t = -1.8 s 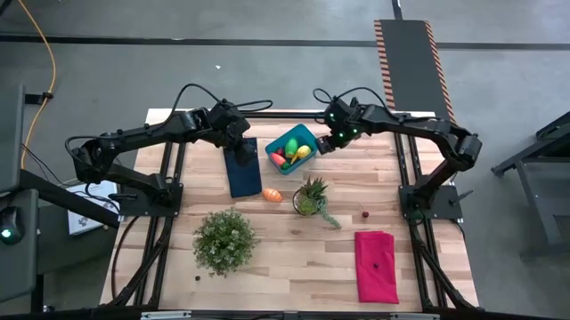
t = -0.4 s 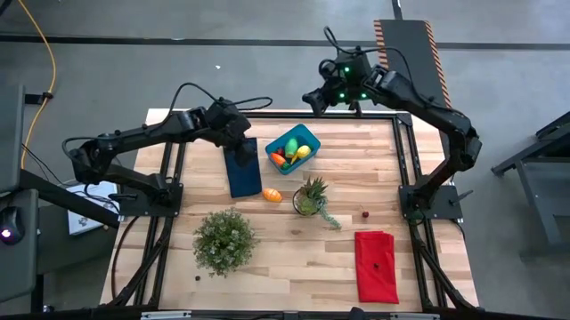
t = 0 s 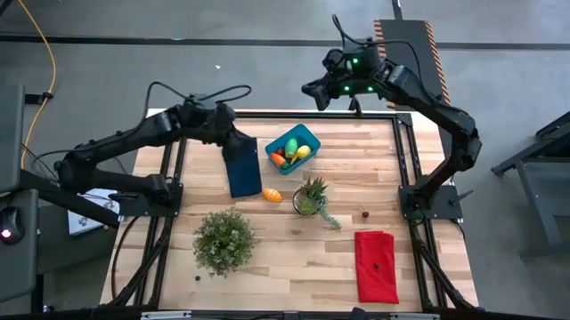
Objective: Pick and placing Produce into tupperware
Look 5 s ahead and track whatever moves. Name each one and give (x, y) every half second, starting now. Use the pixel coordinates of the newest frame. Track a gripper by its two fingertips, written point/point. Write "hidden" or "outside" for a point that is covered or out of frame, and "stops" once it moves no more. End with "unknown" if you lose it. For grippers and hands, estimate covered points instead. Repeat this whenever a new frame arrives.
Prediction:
robot's left gripper: (252, 140)/(252, 140) (239, 132)/(239, 132) (238, 135)/(238, 135) stops
robot's right gripper: (303, 91)/(306, 87) (294, 88)/(297, 85) (286, 94)/(289, 90) (285, 106)/(288, 102) (288, 128)/(291, 123) (287, 146)/(289, 141) (285, 156)/(287, 151) (285, 157)/(287, 152) (285, 157)/(287, 151) (285, 157)/(287, 150) (282, 132)/(285, 125)

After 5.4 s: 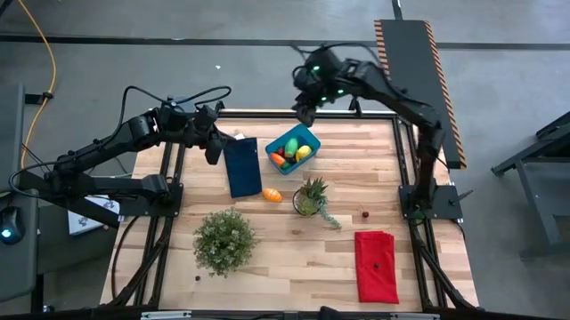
robot's left gripper: (236, 140)/(236, 140) (236, 144)/(236, 144) (239, 138)/(239, 138) (239, 140)/(239, 140) (239, 140)/(239, 140) (239, 142)/(239, 142) (239, 144)/(239, 144) (239, 145)/(239, 145) (235, 151)/(235, 151) (235, 156)/(235, 156) (235, 157)/(235, 157)
robot's right gripper: (293, 109)/(296, 102) (331, 112)/(333, 103) (367, 118)/(369, 109) (404, 120)/(406, 111) (398, 150)/(400, 144) (392, 170)/(393, 165) (391, 182)/(392, 178) (389, 188)/(392, 184) (386, 205)/(391, 202) (383, 227)/(391, 225) (374, 243)/(381, 240)

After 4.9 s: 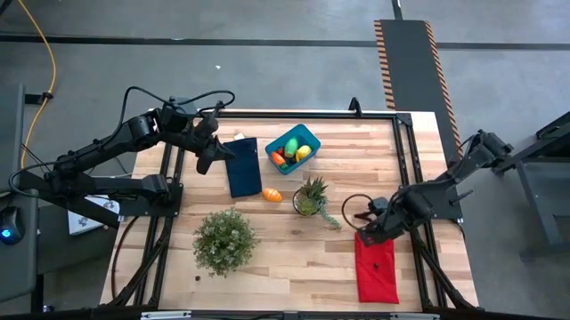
robot's right gripper: (374, 239)/(382, 237) (376, 256)/(383, 253) (382, 262)/(387, 255) (383, 268)/(384, 259) (385, 268)/(383, 259) (380, 269)/(378, 260) stops

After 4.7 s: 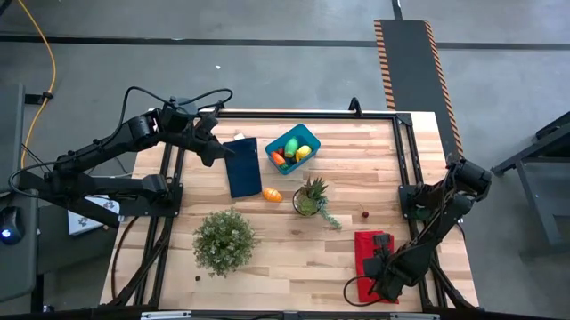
robot's right gripper: (377, 269)/(376, 260) (377, 268)/(376, 260) (377, 267)/(376, 260) (376, 266)/(376, 262) (375, 269)/(374, 266) (374, 274)/(374, 271) (373, 269)/(373, 266) (376, 263)/(376, 259) (375, 245)/(375, 241) (373, 212)/(373, 208) (374, 183)/(374, 179)

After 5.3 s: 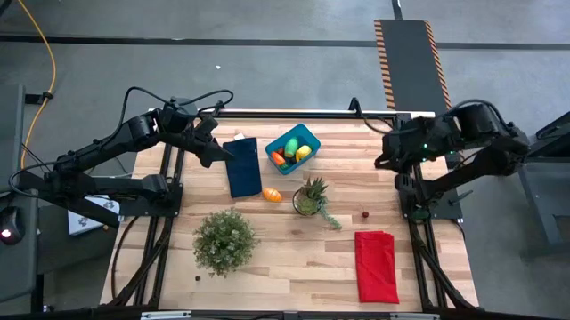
robot's right gripper: (376, 167)/(377, 163) (377, 144)/(377, 141) (374, 128)/(374, 125) (348, 121)/(349, 118) (324, 124)/(325, 122) (310, 132)/(311, 130) (301, 135)/(302, 133) stops

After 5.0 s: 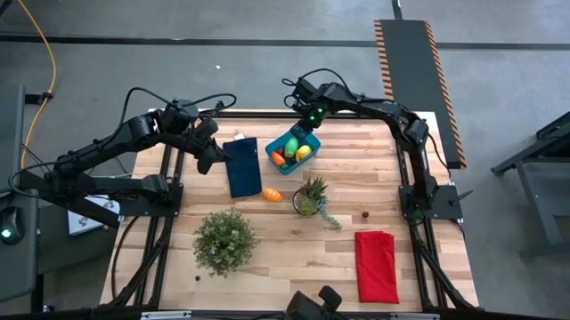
robot's left gripper: (232, 159)/(232, 159) (231, 160)/(231, 160) (231, 159)/(231, 159) (231, 159)/(231, 159) (231, 159)/(231, 159) (231, 159)/(231, 159) (230, 162)/(230, 162) (234, 164)/(234, 164) (250, 165)/(250, 166) (266, 172)/(263, 184) (271, 181)/(268, 194)
robot's right gripper: (302, 132)/(304, 130) (301, 139)/(303, 138) (302, 140)/(303, 138) (301, 141)/(305, 137) (302, 140)/(306, 136) (300, 128)/(303, 124) (299, 141)/(302, 136) (289, 146)/(291, 141) (326, 131)/(329, 125) (347, 155)/(350, 151) (347, 159)/(350, 155)

